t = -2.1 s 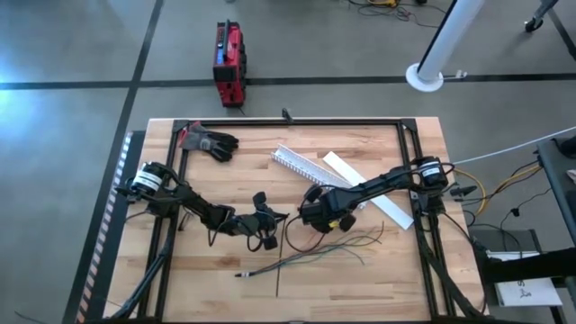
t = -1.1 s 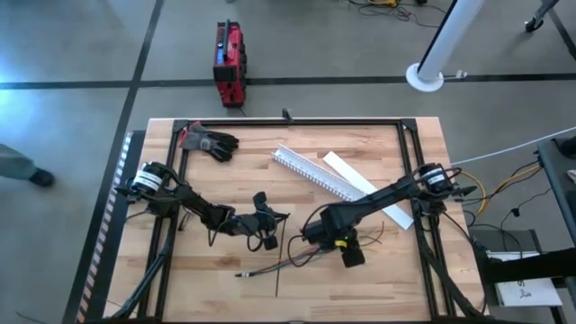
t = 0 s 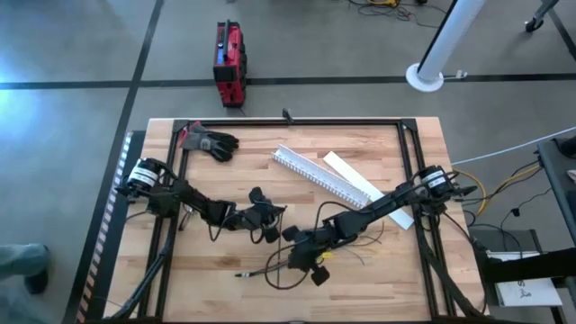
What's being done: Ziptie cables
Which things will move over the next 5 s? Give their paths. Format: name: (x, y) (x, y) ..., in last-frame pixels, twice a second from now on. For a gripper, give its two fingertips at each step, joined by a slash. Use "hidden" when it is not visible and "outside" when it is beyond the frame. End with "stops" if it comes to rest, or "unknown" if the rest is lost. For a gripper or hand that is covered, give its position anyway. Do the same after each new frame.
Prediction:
black zip tie: (280, 248) (277, 250) (274, 252) (278, 251) (298, 248) (306, 249) (314, 251) stops
left gripper: (286, 207)/(284, 211) (285, 209)/(283, 213) (284, 211)/(282, 215) (284, 212)/(281, 216) (284, 216)/(282, 219) (291, 215)/(291, 227) (298, 214)/(300, 236) (302, 216)/(306, 238) (306, 218)/(310, 236) (309, 221)/(312, 233) (310, 224)/(312, 230)
right gripper: (287, 260)/(290, 267) (284, 274)/(286, 279) (281, 287)/(283, 290) (269, 285)/(270, 288) (291, 282)/(292, 285) (309, 280)/(311, 283) (327, 278)/(329, 281) (337, 279)/(340, 284) (341, 281)/(345, 291) (344, 289)/(348, 302) (338, 290)/(341, 304)

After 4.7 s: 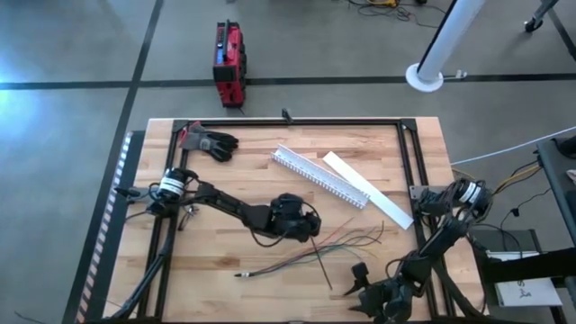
bundle of multicoloured wires: (315, 252) (315, 252) (315, 252) (315, 252) (315, 255) (316, 262) stops
left gripper: (309, 222)/(311, 230) (310, 225)/(313, 230) (311, 226)/(313, 230) (310, 226)/(313, 231) (309, 226)/(313, 239) (308, 224)/(315, 251) (307, 222)/(314, 251) (294, 227)/(301, 257) (280, 237)/(284, 267) stops
right gripper: (344, 295)/(348, 309) (334, 287)/(336, 301) (323, 275)/(325, 289) (321, 278)/(322, 285) (323, 284)/(324, 286) (327, 287)/(329, 289) (329, 281)/(330, 285) (329, 246)/(329, 259) (316, 225)/(316, 238) (314, 228)/(315, 237) (312, 231)/(314, 236)

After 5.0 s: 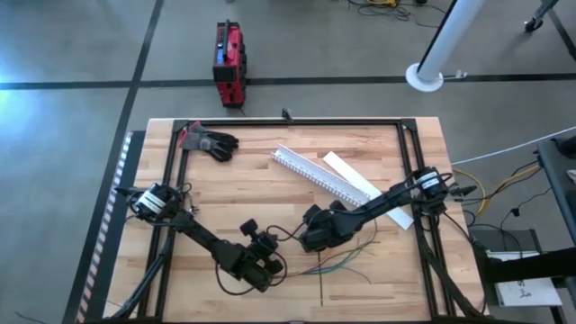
black zip tie: (320, 261) (321, 269) (322, 278) (323, 286) stops
left gripper: (275, 238)/(281, 266) (287, 241)/(292, 264) (299, 245)/(302, 262) (311, 249)/(313, 260) (315, 250)/(316, 258) (318, 251)/(319, 256) (321, 252)/(321, 255) stops
right gripper: (312, 231)/(314, 236) (314, 237)/(316, 241) (316, 243)/(318, 246) (319, 248)/(320, 251) (320, 250)/(320, 252) stops

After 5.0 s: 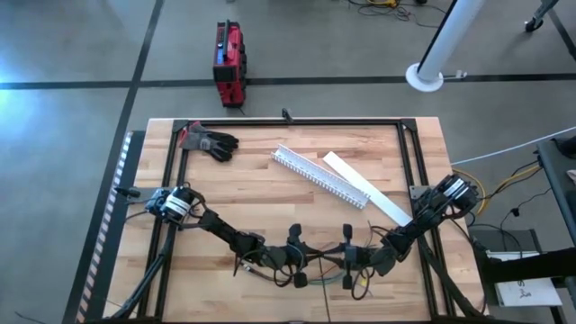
black zip tie: (324, 289) (323, 289) (323, 289) (322, 286) (320, 282) (320, 280) (320, 280) (319, 280) (319, 280) (320, 278) (323, 276)
left gripper: (323, 253)/(322, 255) (322, 253)/(322, 255) (322, 253)/(321, 255) (321, 249)/(320, 252) (318, 242)/(318, 245) (316, 241)/(316, 244) (316, 240)/(315, 243) (316, 241)/(315, 244) (316, 241)/(316, 244) (317, 243)/(316, 246) (318, 246)/(318, 249)
right gripper: (320, 253)/(321, 256) (324, 279)/(327, 282) (328, 306)/(333, 308) (330, 318)/(336, 322) (327, 312)/(332, 322) (324, 313)/(327, 320) (323, 315)/(324, 317) (320, 309)/(322, 311) (319, 303)/(320, 305) (320, 299)/(322, 302) (323, 295)/(325, 298)

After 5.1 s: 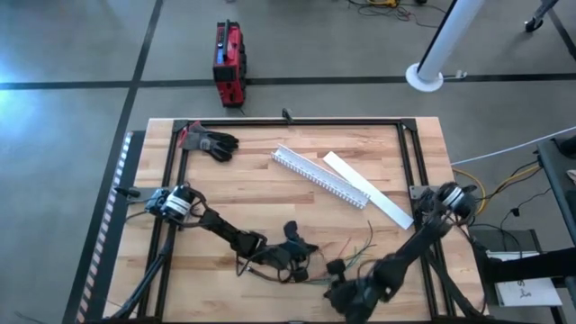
black zip tie: (324, 275) (325, 276) (322, 275) (319, 274) (318, 274) (317, 274) (316, 273) (315, 272) (314, 271) (312, 268) (309, 264)
bundle of multicoloured wires: (317, 273) (315, 275) (313, 275) (312, 274) (311, 273) (311, 272) (310, 271) (309, 270) (308, 269) stops
left gripper: (319, 247)/(318, 249) (319, 257)/(318, 260) (318, 260)/(317, 262) (317, 260)/(316, 263) (317, 261)/(316, 263) (316, 261)/(315, 264) (316, 260)/(315, 263) (315, 260)/(314, 262) (314, 258)/(313, 261) (312, 255)/(311, 257) (310, 251)/(309, 253)
right gripper: (324, 294)/(326, 297) (319, 291)/(321, 293) (314, 286)/(316, 288) (312, 283)/(314, 286) (312, 282)/(314, 285) (312, 281)/(313, 284) (311, 280)/(313, 283) (310, 279)/(312, 281) (309, 279)/(310, 281) (307, 277)/(308, 280) (304, 273)/(305, 275)

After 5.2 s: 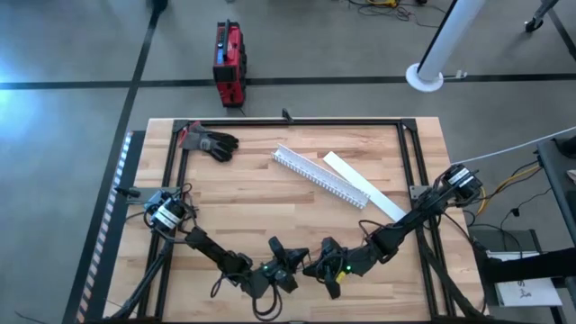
right gripper: (302, 271)/(303, 274) (301, 268)/(302, 271) (300, 266)/(301, 269) (299, 265)/(300, 267) (298, 263)/(300, 266) (298, 261)/(301, 267) (302, 262)/(305, 272) (308, 264)/(309, 276) (311, 263)/(311, 275) (311, 263)/(311, 275) (307, 255)/(307, 268)

